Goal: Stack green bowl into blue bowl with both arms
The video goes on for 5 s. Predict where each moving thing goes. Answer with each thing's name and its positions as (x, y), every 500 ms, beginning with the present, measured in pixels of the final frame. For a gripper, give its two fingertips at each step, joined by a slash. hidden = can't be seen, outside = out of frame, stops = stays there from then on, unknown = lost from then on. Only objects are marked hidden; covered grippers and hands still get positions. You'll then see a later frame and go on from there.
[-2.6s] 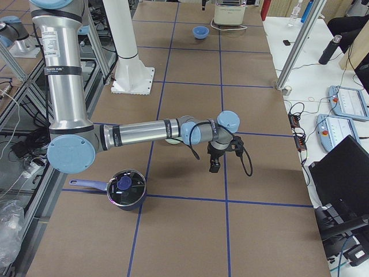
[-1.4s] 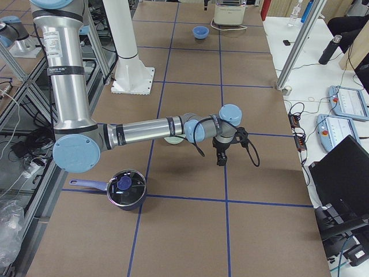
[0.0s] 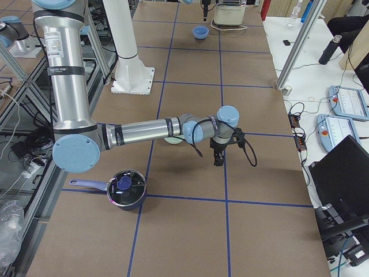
blue bowl: (201, 32) (201, 32) (201, 32) (201, 33) (202, 34) (202, 34) (204, 34) (206, 35) (207, 44) (207, 52) (204, 61)
robot's left gripper: (204, 15)/(204, 20) (203, 19)/(203, 24) (201, 24)/(201, 27) (201, 26)/(201, 28) (201, 27)/(201, 29) (201, 28)/(201, 29) (201, 29)/(201, 29) (204, 28)/(205, 28) (207, 34)/(207, 34) (203, 47)/(203, 48) (199, 57)/(200, 57)
robot's right gripper: (212, 148)/(216, 164) (211, 147)/(215, 163) (211, 147)/(215, 163) (211, 147)/(215, 163) (211, 147)/(215, 163) (211, 147)/(215, 163) (211, 147)/(215, 163) (211, 146)/(215, 162) (214, 133)/(218, 148) (211, 115)/(215, 130) (204, 121)/(209, 137)

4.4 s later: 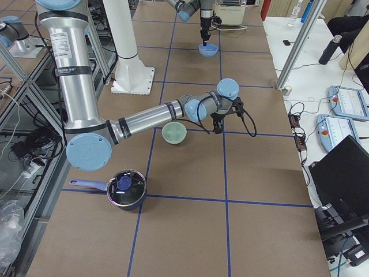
blue bowl: (208, 50) (205, 59) (202, 67) (200, 75) (200, 79) stops
robot's left gripper: (204, 44)/(205, 44) (201, 55)/(201, 55) (196, 63)/(196, 63) (195, 69)/(195, 69) (196, 73)/(197, 73) (197, 74)/(197, 74) (197, 73)/(198, 74) (197, 70)/(200, 73) (199, 67)/(201, 70) stops
robot's right gripper: (212, 115)/(215, 131) (206, 120)/(212, 135) (196, 122)/(201, 137) (189, 124)/(194, 138) (186, 125)/(190, 139) (185, 126)/(190, 140) (184, 126)/(189, 141) (179, 130)/(184, 144) (178, 135)/(182, 144) (178, 137)/(181, 143) (179, 138)/(181, 143)

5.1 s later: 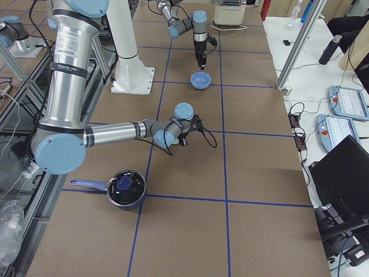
green bowl: (174, 133) (174, 131) (176, 129) (180, 125) (186, 116) (195, 97) (203, 77) (204, 71) (203, 70) (202, 72) (201, 75)
robot's left gripper: (200, 67)/(202, 69) (200, 66)/(202, 69) (200, 66)/(203, 69) (202, 61)/(204, 64) (203, 50)/(205, 53) (204, 43)/(205, 46) (204, 35)/(205, 39) (204, 31)/(203, 35) stops
robot's right gripper: (179, 138)/(181, 142) (180, 139)/(180, 140) (180, 138)/(181, 139) (185, 133)/(186, 134) (195, 119)/(195, 120) (206, 99)/(206, 100) (207, 82)/(207, 82) (205, 76)/(206, 77) (205, 76)/(205, 77) (203, 79)/(203, 79) (203, 80)/(203, 81)

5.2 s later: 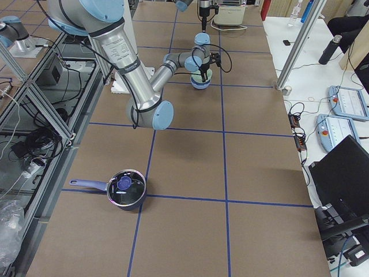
robot's right gripper: (203, 81)/(204, 81) (203, 81)/(203, 81) (203, 81)/(204, 82) (204, 81)/(204, 82) (204, 81)/(204, 82) (204, 82)/(204, 82) (203, 80)/(205, 85) (202, 76)/(205, 86) (202, 76)/(205, 86) (204, 70)/(207, 81) (208, 71)/(211, 82)

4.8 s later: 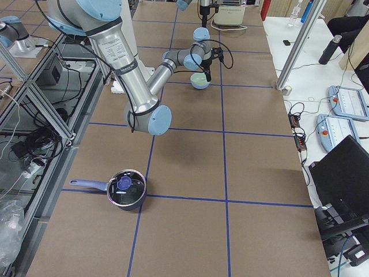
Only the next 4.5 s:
robot's left gripper: (204, 29)/(203, 33) (206, 17)/(205, 22) (208, 7)/(206, 12) (207, 1)/(205, 6) outside/(201, 3) outside/(199, 3) stops
robot's right gripper: (206, 70)/(208, 80) (212, 77)/(214, 89) (216, 97)/(218, 110) (213, 120)/(214, 135) (205, 138)/(205, 154) (205, 157)/(205, 175) (207, 171)/(207, 190) stops

